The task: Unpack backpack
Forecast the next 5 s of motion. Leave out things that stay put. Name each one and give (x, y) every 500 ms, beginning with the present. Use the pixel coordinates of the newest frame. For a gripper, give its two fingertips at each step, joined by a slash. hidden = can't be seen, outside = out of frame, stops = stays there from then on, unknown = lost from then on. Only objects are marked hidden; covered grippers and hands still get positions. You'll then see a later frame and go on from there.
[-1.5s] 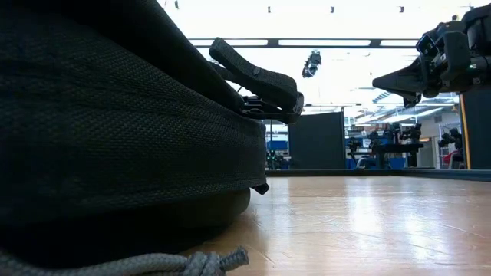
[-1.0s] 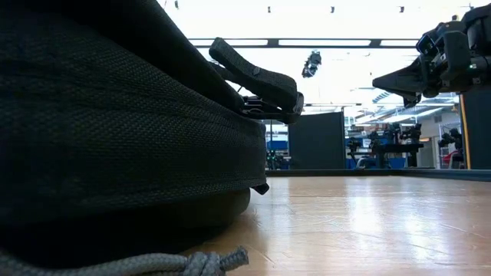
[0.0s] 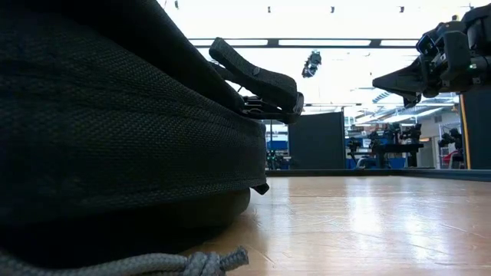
robot's left gripper: (149, 81)/(149, 81) (149, 81)/(149, 81) (149, 81)/(149, 81) (149, 81)/(149, 81) (149, 81)/(149, 81) (146, 22)/(146, 22) (159, 50)/(159, 50) (141, 42)/(141, 42) (77, 17)/(77, 17) outside outside

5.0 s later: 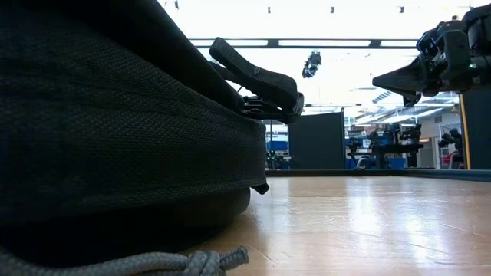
black backpack: (107, 134) (107, 134) (107, 134) (98, 136) (91, 136) (91, 138) (97, 144) (116, 151) (147, 154) (192, 154) (238, 154)
robot's left gripper: outside outside outside outside outside outside outside (12, 122)/outside (156, 115)/(156, 115) (278, 133)/(278, 133) (283, 147)/(283, 147)

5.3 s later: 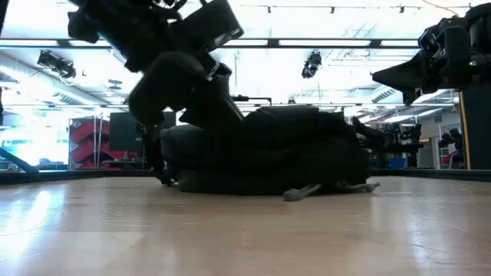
black backpack: (265, 154) (270, 150) (275, 146) (278, 145) (278, 144) (279, 142) stops
robot's left gripper: (252, 138)/(252, 138) (271, 114)/(271, 114) (272, 113)/(272, 113) (273, 113)/(273, 113) (273, 111)/(273, 111) (278, 105)/(278, 105) (279, 102)/(280, 102) (285, 92)/(286, 92) (281, 92)/(288, 91) (287, 77)/(298, 72) (298, 35)/(308, 28)
robot's right gripper: (372, 78)/(372, 79) (372, 77)/(372, 77) (372, 76)/(372, 77) (372, 76)/(372, 77) (372, 76)/(372, 77) (372, 76)/(372, 77) (372, 75)/(372, 76) (385, 30)/(384, 31) (409, 23)/(407, 25) (404, 58)/(394, 60) (367, 112)/(346, 94)

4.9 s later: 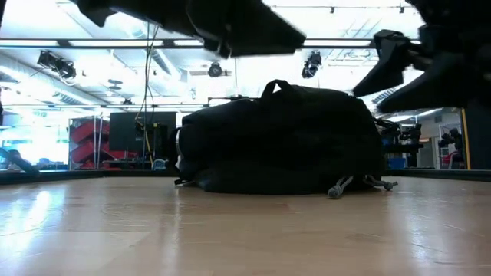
black backpack: (283, 143) (281, 144) (275, 138) (262, 108) (249, 67) (250, 65) (253, 68) (256, 71) (243, 82) (208, 103) (172, 117)
robot's left gripper: (295, 50)/(304, 44) (301, 42)/(308, 38) (288, 62)/(297, 68) outside outside outside/(243, 15) outside outside outside outside outside
robot's right gripper: (378, 107)/(356, 94) (348, 127)/(331, 104) (329, 120)/(329, 119) (305, 41)/(305, 41) outside outside outside outside outside (324, 25)/(324, 25) (346, 105)/(346, 105)

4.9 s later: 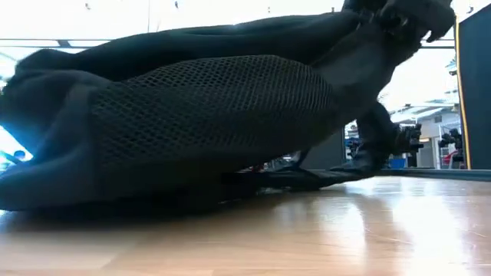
black backpack: (183, 117) (159, 117) (162, 119) (163, 127) (229, 126) (252, 123) (259, 123) (259, 123) (265, 123) (273, 124) (280, 125)
robot's left gripper: outside outside outside (262, 75)/(282, 76) (182, 117)/(186, 130) (178, 104)/(181, 117) (153, 85)/(159, 94) (168, 40)/(175, 38) (185, 106)/(189, 113) (166, 131)/(169, 142) (153, 79)/(157, 83)
robot's right gripper: (351, 92)/(351, 92) (333, 113)/(333, 113) (324, 111)/(324, 111) (322, 111)/(322, 111) (347, 107)/(347, 107) (369, 95)/(359, 101) (452, 105)/(396, 122) (483, 2)/(430, 30) (378, 93)/(373, 92) (374, 138)/(365, 138) (387, 85)/(379, 88)

